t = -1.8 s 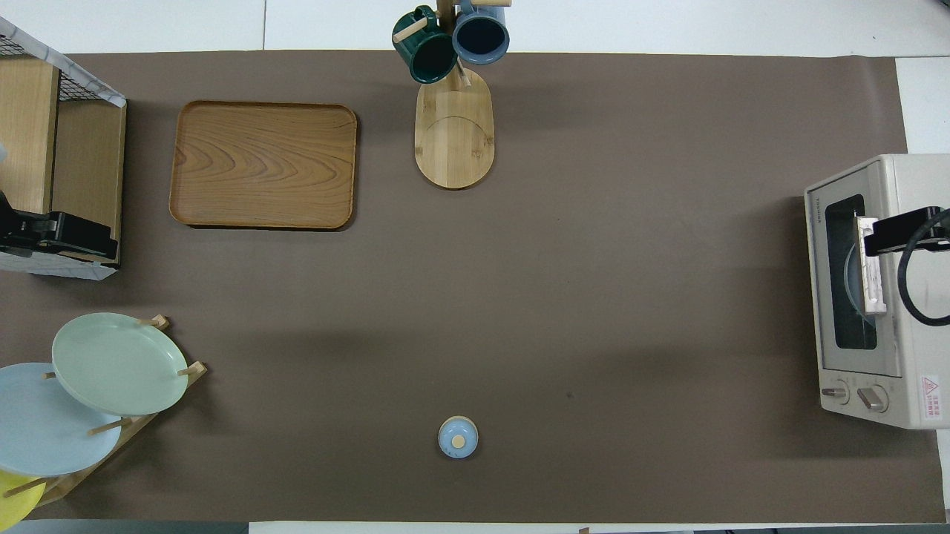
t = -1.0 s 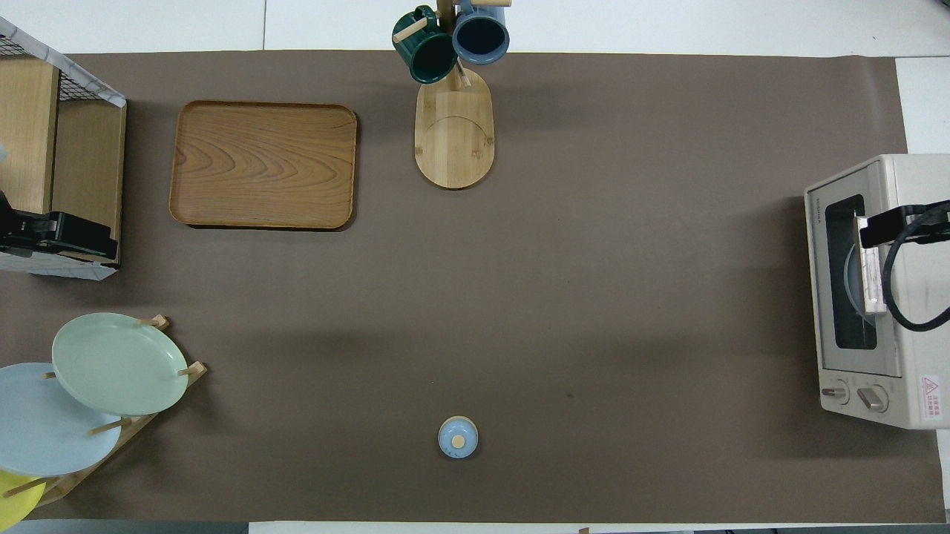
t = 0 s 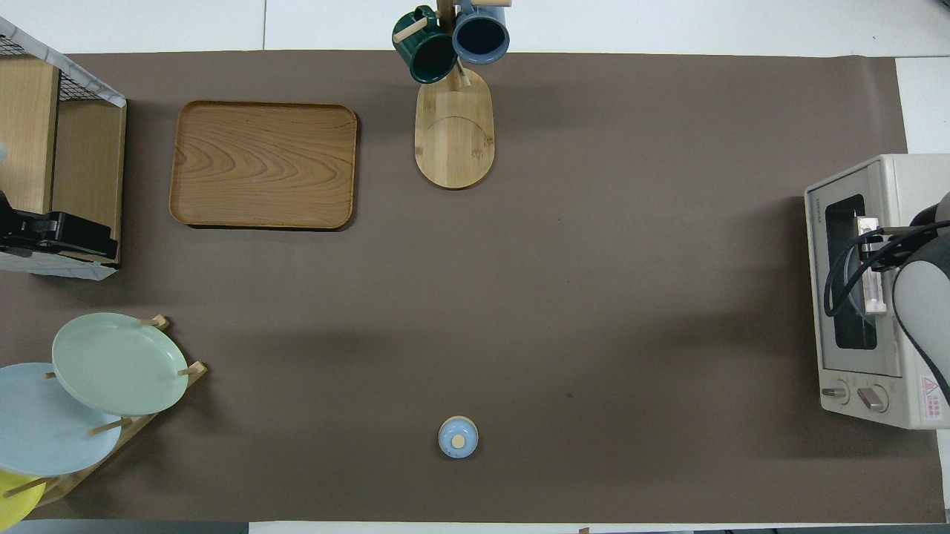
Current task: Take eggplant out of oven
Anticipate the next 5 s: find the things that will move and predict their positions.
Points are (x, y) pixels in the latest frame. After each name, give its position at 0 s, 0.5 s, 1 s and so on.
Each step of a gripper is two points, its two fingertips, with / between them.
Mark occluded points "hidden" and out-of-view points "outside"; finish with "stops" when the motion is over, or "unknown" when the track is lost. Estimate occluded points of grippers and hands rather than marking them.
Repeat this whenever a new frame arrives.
toaster oven door: (853, 270) (852, 270) (824, 272) (796, 275) (777, 278) stops
light blue plate: (891, 280) (891, 280) hidden hidden (891, 280) (891, 280) hidden hidden hidden (834, 261) hidden
robot's right gripper: (879, 263)/(878, 263) (876, 259)/(875, 259) (833, 259)/(832, 259) (759, 257)/(758, 257) (716, 256)/(716, 256) (707, 231)/(706, 231) (762, 238)/(733, 234) (800, 258)/(771, 253) (778, 260)/(773, 259) (735, 239)/(733, 239) (612, 220)/(610, 220)

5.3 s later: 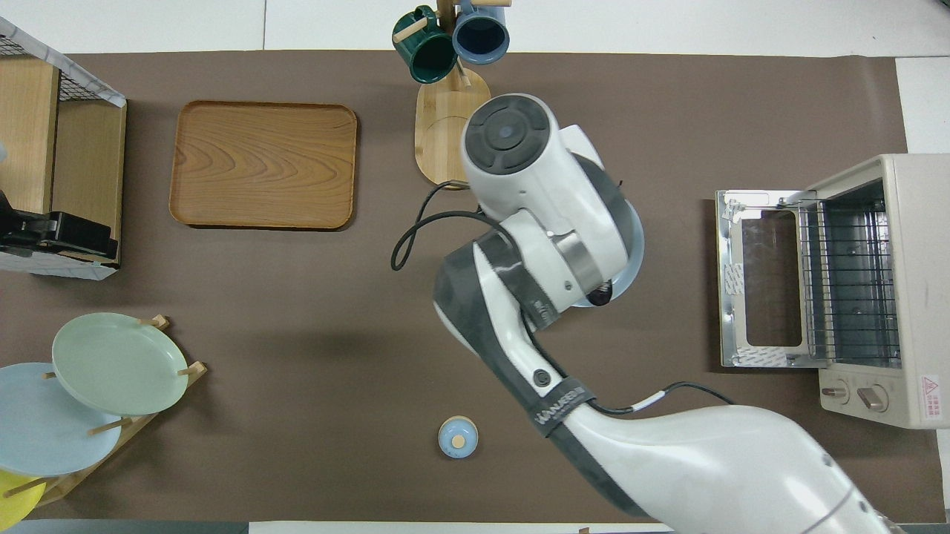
toaster oven door: (770, 279) (770, 279) (770, 279) (770, 279) (770, 279) (771, 279) (772, 279) (804, 274) (837, 271) (853, 270) (853, 270)
light blue plate: (586, 251) (491, 249) (482, 266) stops
dark purple eggplant: (609, 251) (497, 248) hidden (475, 266) stops
robot's left gripper: (105, 247)/(25, 245) (105, 247)/(25, 245) (106, 247)/(26, 245) (108, 247)/(28, 245) (141, 244)/(62, 236) (278, 241)/(207, 231) (395, 248)/(336, 235) (468, 280)/(417, 263) (485, 289)/(436, 271) (488, 288)/(440, 271) (478, 284)/(456, 277)
robot's right gripper: (529, 228)/(528, 227) (442, 238)/(441, 237) (439, 244)/(427, 240) (616, 199)/(604, 197) (702, 251)/(701, 251) (703, 274)/(702, 274) (717, 272)/(716, 272) (790, 254)/(789, 254) (848, 252)/(824, 255) (854, 240)/(822, 243) (890, 224)/(823, 224)

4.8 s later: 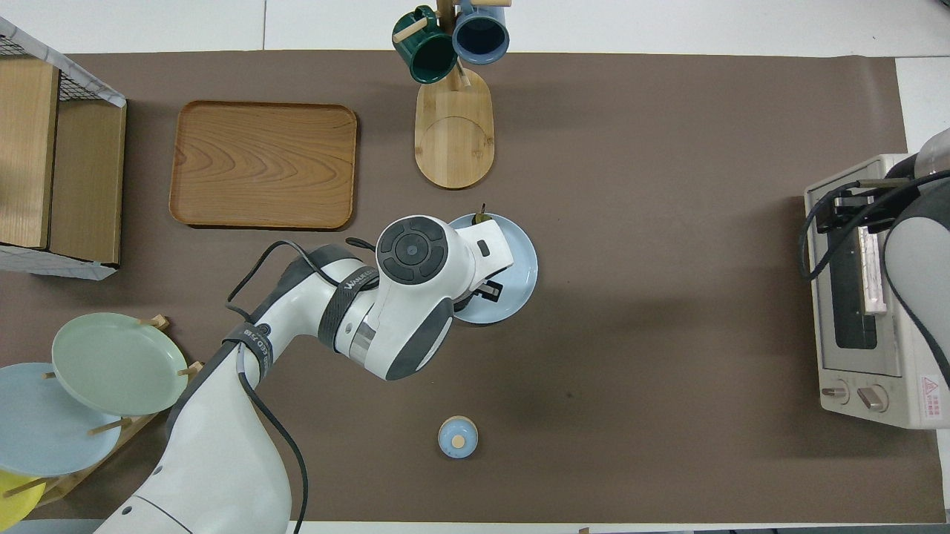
dark purple eggplant: (472, 263) (472, 259) (443, 233) (311, 174) (239, 159) (256, 146) (259, 150) stops
robot's left gripper: (479, 285)/(452, 275) (479, 284)/(458, 277) (457, 251)/(433, 247) (331, 186)/(306, 188) (249, 172)/(226, 177) (265, 156)/(243, 160) (268, 146)/(220, 153) (185, 133)/(123, 145) (125, 189)/(49, 200) (144, 254)/(69, 260) (128, 243)/(47, 247)
robot's right gripper: (866, 224)/(823, 225) (912, 234)/(831, 233) outside/(877, 248) outside/(895, 248) stops

